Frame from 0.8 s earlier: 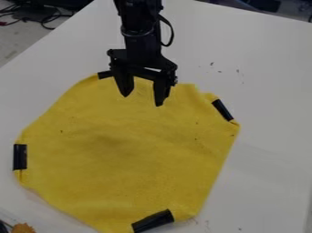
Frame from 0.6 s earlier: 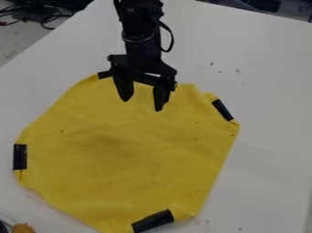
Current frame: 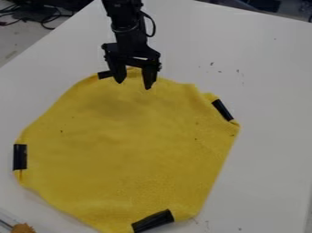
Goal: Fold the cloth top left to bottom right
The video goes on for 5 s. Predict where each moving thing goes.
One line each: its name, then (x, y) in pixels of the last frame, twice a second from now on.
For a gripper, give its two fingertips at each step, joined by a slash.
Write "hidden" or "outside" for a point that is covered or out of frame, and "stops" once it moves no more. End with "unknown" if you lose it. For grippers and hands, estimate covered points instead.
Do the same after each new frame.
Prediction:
yellow cloth with black tape: (125, 148) (125, 148) (125, 148) (124, 146) (123, 142) (123, 138) (127, 132) (133, 128) (140, 138) (139, 151) (137, 154)
black robot gripper: (119, 83)/(148, 89) (108, 65)/(132, 71) (101, 62)/(124, 68) (101, 63)/(119, 68) (105, 67)/(114, 69) (109, 66)/(113, 67) (117, 55)/(122, 56) (135, 51)/(141, 53) (160, 71)/(165, 72) (175, 115)/(181, 117) (172, 126)/(193, 131)

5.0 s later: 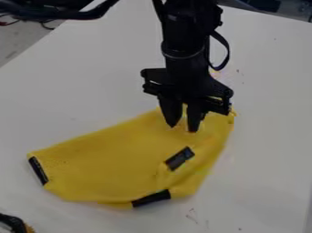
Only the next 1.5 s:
black robot gripper: (172, 126)/(193, 131) (168, 116)/(203, 126) (165, 109)/(209, 124) (165, 109)/(209, 124)

